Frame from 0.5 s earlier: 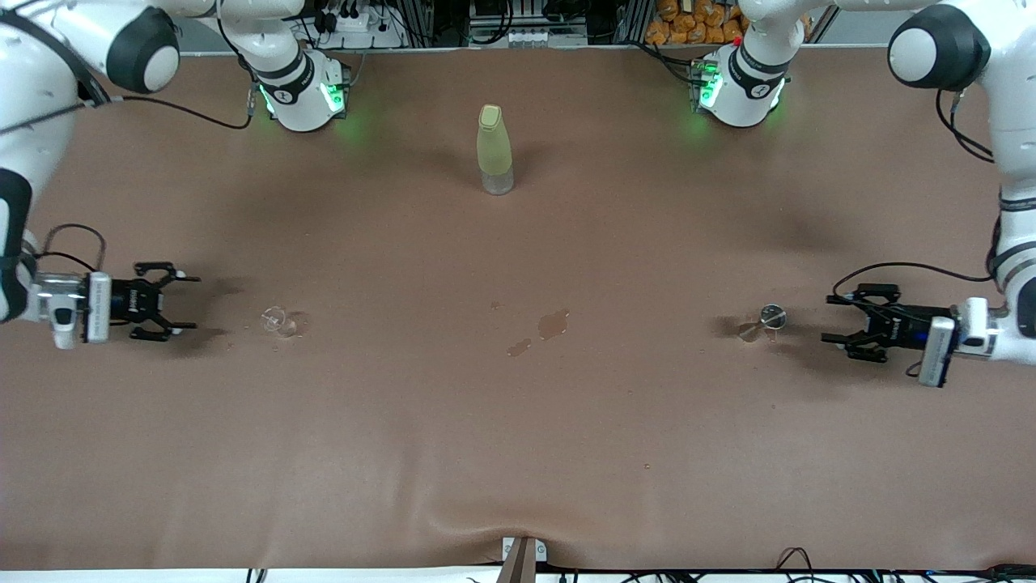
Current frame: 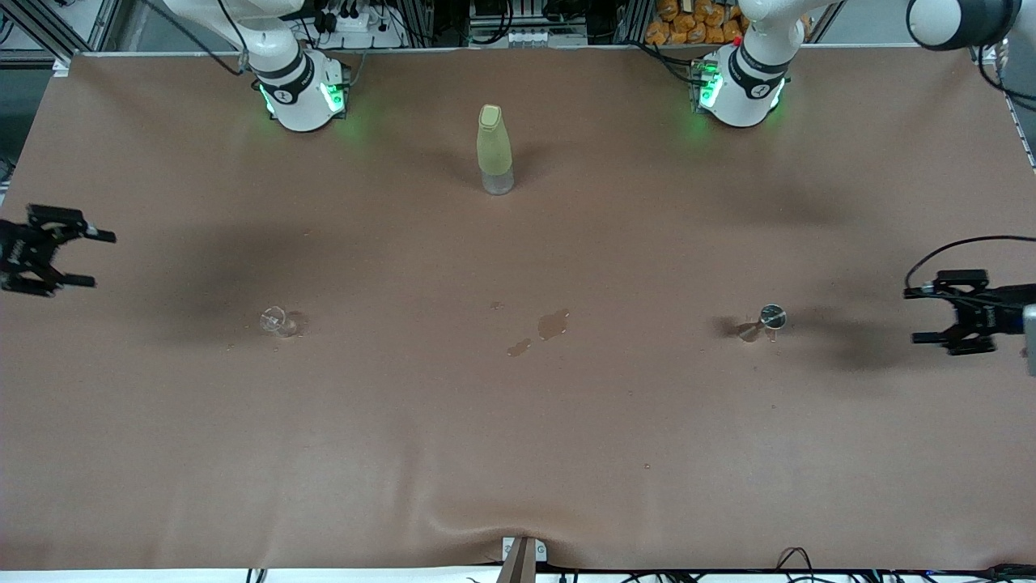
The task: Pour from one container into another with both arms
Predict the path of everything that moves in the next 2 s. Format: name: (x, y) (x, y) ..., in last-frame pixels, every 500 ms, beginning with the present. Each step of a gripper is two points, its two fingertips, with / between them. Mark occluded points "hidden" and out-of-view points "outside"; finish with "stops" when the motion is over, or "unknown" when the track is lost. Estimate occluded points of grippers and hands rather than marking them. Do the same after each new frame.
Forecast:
robot's left gripper: (905, 297)/(913, 337) (972, 275)/(1003, 308) (957, 267)/(1010, 289) (956, 232)/(1032, 239) (889, 208)/(962, 215)
robot's right gripper: (97, 281)/(116, 240) (55, 232)/(97, 202) (75, 198)/(136, 186) (76, 204)/(140, 202) (65, 205)/(130, 205)

